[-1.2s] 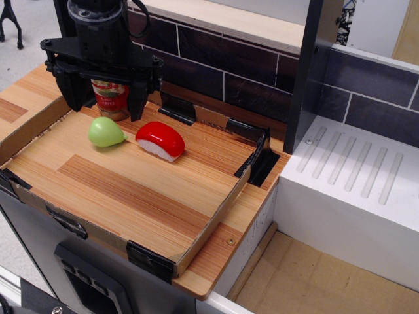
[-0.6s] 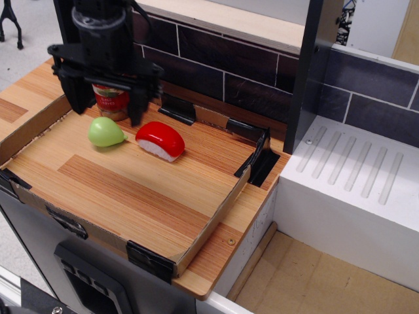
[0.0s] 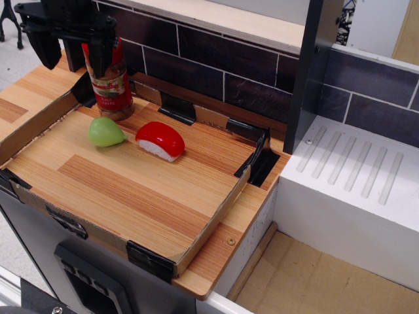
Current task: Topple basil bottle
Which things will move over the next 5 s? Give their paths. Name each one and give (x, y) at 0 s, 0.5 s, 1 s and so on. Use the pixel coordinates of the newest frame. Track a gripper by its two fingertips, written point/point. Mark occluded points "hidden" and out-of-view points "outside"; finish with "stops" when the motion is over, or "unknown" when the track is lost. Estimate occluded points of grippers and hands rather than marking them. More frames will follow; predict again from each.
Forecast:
basil bottle with red cap: (109, 78) (109, 78) (109, 77) (109, 76) (109, 74) (97, 59) (120, 84) (167, 113) (213, 118) (219, 122) (206, 145)
black robot gripper: (50, 69)/(99, 77) (59, 61)/(106, 68) (73, 58)/(120, 63) (80, 55)/(124, 60) (80, 52)/(123, 58) (65, 34)/(111, 42) (87, 54)/(137, 63) (134, 86)/(184, 96) (180, 96)/(228, 107) (184, 110)/(229, 124) (168, 146)/(210, 165)

